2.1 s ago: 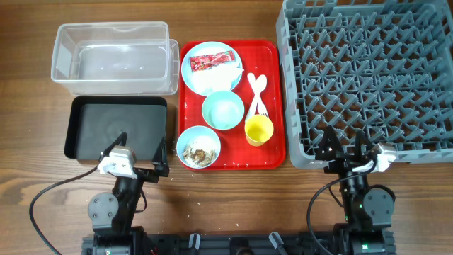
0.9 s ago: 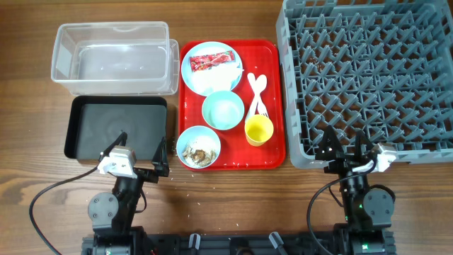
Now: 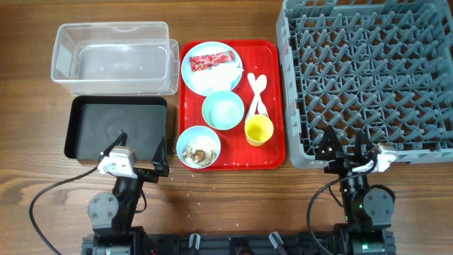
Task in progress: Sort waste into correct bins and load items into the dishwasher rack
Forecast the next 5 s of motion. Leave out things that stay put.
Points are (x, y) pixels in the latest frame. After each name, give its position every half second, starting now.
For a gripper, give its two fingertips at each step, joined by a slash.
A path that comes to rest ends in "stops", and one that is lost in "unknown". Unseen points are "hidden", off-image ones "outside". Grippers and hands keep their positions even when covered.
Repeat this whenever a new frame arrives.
crumpled white napkin: (217, 77) (217, 77) (217, 77) (217, 77) (217, 77) (217, 77) (217, 77) (217, 77) (217, 77) (220, 74) (186, 70)
robot's left gripper: (126, 133)/(162, 138) (126, 133)/(162, 138) (126, 133)/(162, 138) (126, 133)/(162, 138) (126, 133)/(162, 138) (126, 133)/(162, 138) (126, 133)/(162, 138) (114, 113)/(154, 119) (180, 41)/(213, 47) (211, 62)/(235, 78) (217, 58)/(217, 58)
robot's right gripper: (328, 127)/(357, 131) (328, 127)/(357, 131) (328, 127)/(357, 131) (328, 127)/(357, 131) (328, 127)/(357, 131) (328, 127)/(357, 131) (329, 126)/(358, 131) (335, 116)/(371, 116) (315, 89)/(351, 93) (312, 96)/(348, 101) (312, 97)/(347, 102)

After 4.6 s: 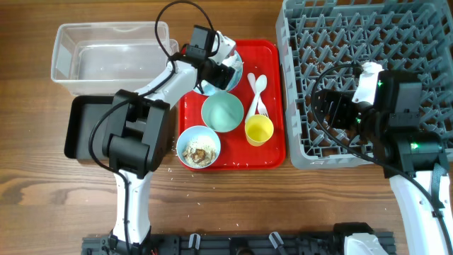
crumpled white napkin: (221, 74) (177, 69) (142, 64) (140, 62) (140, 62) (140, 62) hidden hidden hidden (140, 62) (140, 62)
yellow cup: (259, 130) (259, 130) (259, 130) (259, 130) (259, 128) (254, 111) (241, 79) (241, 78) (281, 63) (318, 95) (319, 134)
robot's left gripper: (212, 63)/(234, 78) (203, 33)/(203, 33) (118, 60)/(150, 53) (207, 97)/(229, 97) (242, 119)/(251, 121) (240, 96)/(240, 96) (235, 83)/(235, 83) (231, 79)/(231, 79) (229, 80)/(230, 77) (181, 75)/(197, 69) (160, 84)/(181, 78)
robot's right gripper: (312, 97)/(347, 102) (312, 97)/(347, 102) (312, 96)/(348, 100) (312, 95)/(348, 98) (310, 97)/(345, 101) (289, 94)/(316, 94) (263, 95)/(262, 71) (252, 94)/(253, 72) (247, 85)/(248, 72) (337, 111)/(358, 120) (309, 134)/(339, 141)

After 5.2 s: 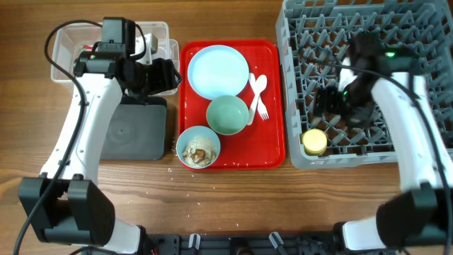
light blue bowl: (198, 147) (198, 147) (174, 135) (149, 124) (132, 113) (126, 105) (120, 110) (139, 120) (167, 131) (195, 142) (207, 146)
mint green bowl: (227, 115) (227, 115) (228, 114) (228, 114) (229, 114) (229, 114) (229, 114) (230, 114) (231, 113) (233, 112) (237, 107)
rice and food scraps: (199, 154) (199, 154) (170, 142) (142, 130) (129, 132) stops
robot's left gripper: (160, 86)/(181, 80) (221, 145)/(237, 151) (218, 153)/(218, 153) (177, 119)/(177, 119) (135, 103)/(135, 103) (113, 90)/(113, 90) (117, 100)/(117, 100) (192, 127)/(192, 127) (224, 150)/(232, 152) (177, 108)/(195, 105) (127, 103)/(146, 92)
robot's right gripper: (314, 114)/(346, 121) (318, 89)/(351, 96) (318, 89)/(351, 96) (318, 89)/(351, 96) (318, 89)/(351, 95) (318, 89)/(351, 95) (318, 89)/(351, 95) (318, 90)/(351, 95) (317, 89)/(351, 95) (259, 94)/(281, 97) (248, 114)/(255, 115)

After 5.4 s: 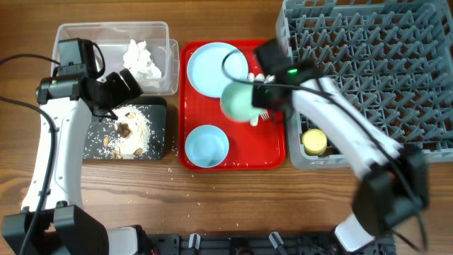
light blue bowl: (207, 146) (207, 146) (207, 146) (207, 146) (207, 146) (208, 144) (239, 121) (341, 51) (326, 70) (313, 88) (309, 94)
mint green bowl: (241, 101) hidden hidden (305, 43) (303, 41) (303, 41) (303, 41) hidden (303, 41) stops
robot's right gripper: (265, 99)/(265, 99) outside (324, 11)/(326, 10) (292, 19)/(316, 6) (230, 70)/(264, 60) (221, 131)/(234, 132) (249, 129)/(250, 129) (350, 45)/(351, 45) (332, 59)/(332, 58) (279, 55)/(308, 39) (231, 83)/(251, 92)

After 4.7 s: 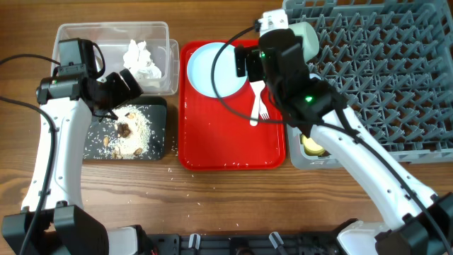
light blue plate: (217, 69) (217, 69) (207, 92) (269, 27) (386, 28) (362, 35) (352, 53) (350, 57) stops
robot's right gripper: (239, 47)/(278, 40) (233, 89)/(245, 95) (237, 101)/(237, 101) (315, 32)/(316, 32) (396, 23)/(397, 22) (369, 31)/(372, 30) (241, 60)/(279, 46) (221, 86)/(254, 85) (243, 93)/(259, 94) (251, 93)/(260, 94) (258, 96)/(259, 96)

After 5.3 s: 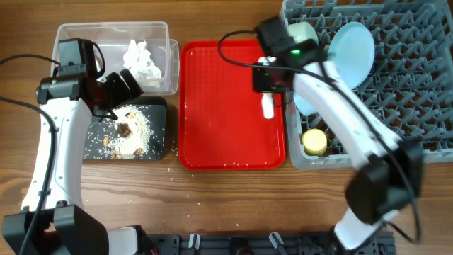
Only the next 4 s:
white plastic spoon: (268, 92) (354, 127) (334, 130) (331, 129) stops
white plastic fork: (268, 94) (354, 125) (338, 126) (341, 123) stops
robot's left gripper: (108, 109)/(138, 89) (108, 109)/(138, 90) (108, 109)/(138, 89) (108, 109)/(138, 89) (108, 109)/(138, 89) (108, 109)/(138, 89) (107, 109)/(138, 89) (121, 101)/(158, 103) (121, 135)/(157, 135)
robot's right gripper: (268, 83)/(270, 83) (362, 118)/(363, 120) (348, 106)/(358, 119) (375, 114)/(404, 145) (350, 108)/(389, 114) (317, 132)/(352, 128) stops

